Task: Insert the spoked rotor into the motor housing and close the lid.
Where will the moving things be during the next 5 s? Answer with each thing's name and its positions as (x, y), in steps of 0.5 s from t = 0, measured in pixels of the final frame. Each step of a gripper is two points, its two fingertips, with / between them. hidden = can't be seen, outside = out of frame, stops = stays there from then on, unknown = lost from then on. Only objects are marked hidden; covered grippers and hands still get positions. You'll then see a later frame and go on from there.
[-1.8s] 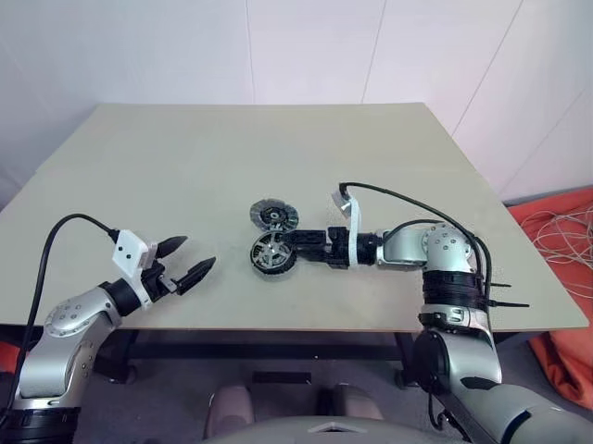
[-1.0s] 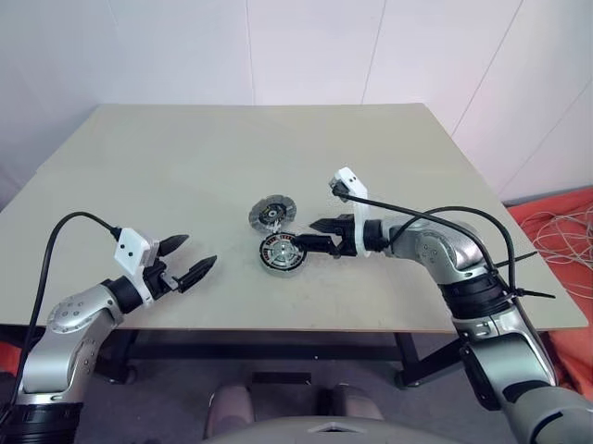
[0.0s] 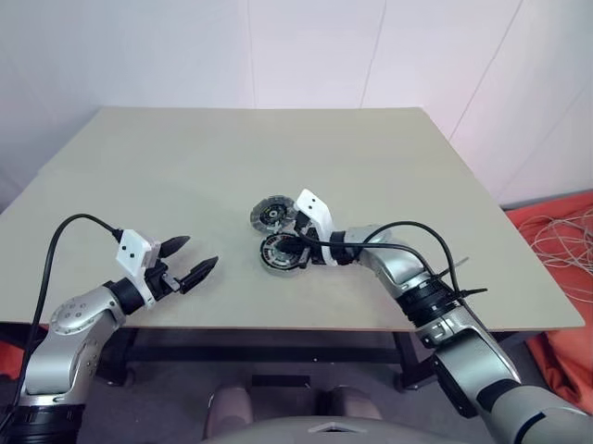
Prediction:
black spoked rotor: (283, 251) (280, 251) (279, 251) (278, 251) (275, 247) (273, 241) (280, 239) (270, 235) (260, 239) stops
round grey motor housing: (283, 254) (280, 254) (279, 254) (278, 254) (275, 250) (273, 245) (279, 242) (268, 240) (260, 242) stops
round grey housing lid: (274, 214) (269, 214) (268, 213) (267, 213) (274, 208) (284, 203) (292, 213) (291, 203) (272, 203) (278, 204) (273, 205)
left gripper: (191, 237)/(219, 256) (199, 233)/(226, 253) (198, 236)/(226, 256) (197, 238)/(226, 258) (200, 236)/(228, 256) (204, 234)/(233, 253) (209, 230)/(236, 250) (211, 228)/(238, 249) (211, 228)/(238, 249) (210, 230)/(237, 250) (195, 238)/(222, 256)
right gripper: (274, 245)/(280, 242) (309, 251)/(306, 235) (321, 250)/(299, 228) (318, 255)/(291, 241) (310, 251)/(291, 240) (302, 248)/(292, 241) (303, 246)/(292, 237) (290, 246)/(280, 235) (293, 258)/(271, 228) (278, 234)/(259, 191) (323, 162)/(329, 156)

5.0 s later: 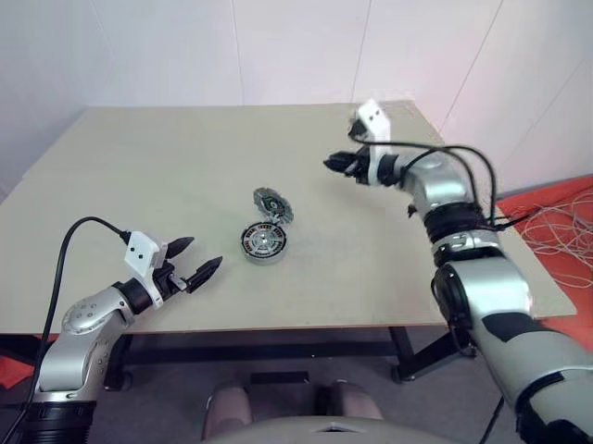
round grey housing lid: (273, 205) (268, 221) (264, 237) (265, 235) (264, 236) (264, 236) (264, 236) (265, 238) (267, 239) (270, 241) (264, 238)
right gripper: (323, 162)/(329, 156) (271, 214)/(276, 211) (264, 229)/(269, 226) (265, 221)/(270, 218) (259, 241)/(269, 214) (256, 243)/(264, 215) (253, 246)/(258, 216) (258, 246)/(265, 220) (261, 246)/(268, 221) (266, 250)/(271, 224) (260, 245)/(265, 220)

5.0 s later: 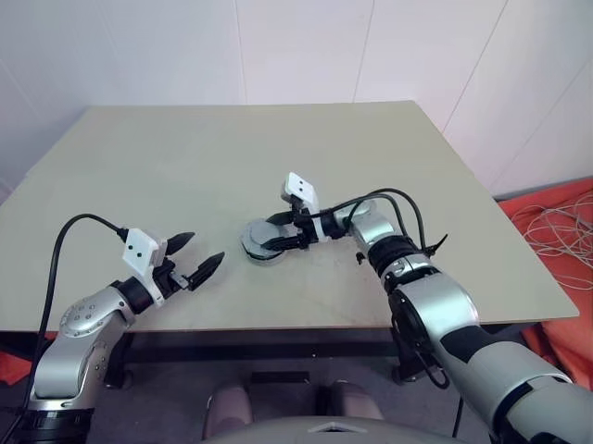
left gripper: (196, 232)/(224, 252) (196, 232)/(225, 252) (197, 234)/(226, 253) (184, 235)/(213, 251) (183, 235)/(210, 249) (206, 233)/(222, 240) (238, 233)/(241, 231) (248, 233)/(251, 231) (257, 234)/(259, 231) stops
right gripper: (260, 245)/(265, 220) (262, 248)/(267, 222) (262, 248)/(267, 222) (263, 247)/(268, 222) (263, 247)/(268, 222) (264, 248)/(268, 222) (265, 248)/(269, 222) (267, 248)/(273, 221) (271, 241)/(278, 214) (280, 238)/(290, 236) (283, 235)/(296, 253)

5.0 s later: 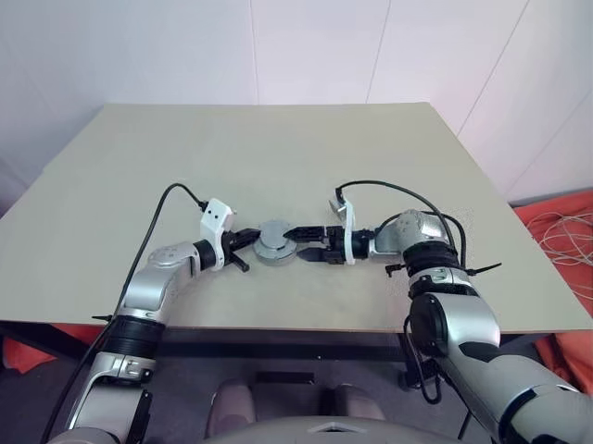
round grey motor housing: (275, 244) (274, 244) (271, 242) (269, 238) (267, 221) (256, 215) (244, 210) (229, 203) (180, 190) (143, 206) (149, 214)
round grey housing lid: (274, 240) (274, 240) (271, 238) (269, 233) (267, 217) (256, 213) (244, 208) (229, 202) (180, 188) (143, 201) (149, 212)
left gripper: (258, 235)/(261, 231) (258, 235)/(261, 232) (248, 231)/(251, 228) (228, 216)/(230, 208) (234, 228)/(235, 205) (247, 235)/(250, 205) (234, 223)/(238, 200) (219, 213)/(222, 193) (172, 199)/(172, 181) (136, 210)/(134, 195) (143, 218)/(141, 204)
right gripper: (283, 235)/(296, 253) (286, 239)/(294, 251) (287, 235)/(292, 244) (287, 231)/(291, 240) (286, 216)/(291, 225) (276, 212)/(282, 222) (279, 213)/(287, 226) (282, 215)/(293, 232) (288, 216)/(300, 231) (285, 212)/(296, 219) (286, 212)/(293, 217)

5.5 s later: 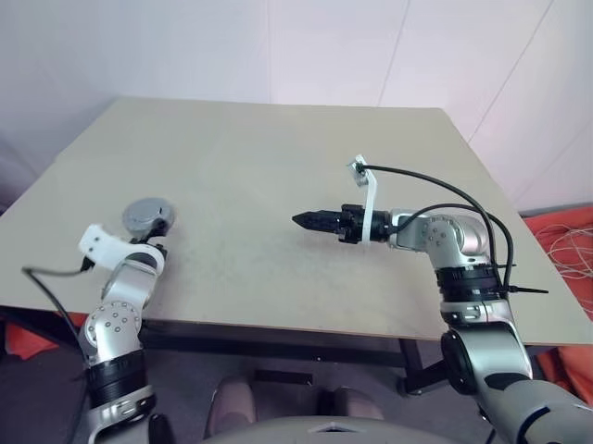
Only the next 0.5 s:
left gripper: (158, 225)/(167, 221) (166, 214)/(195, 230)
right gripper: (292, 218)/(296, 220) (310, 232)/(323, 214)

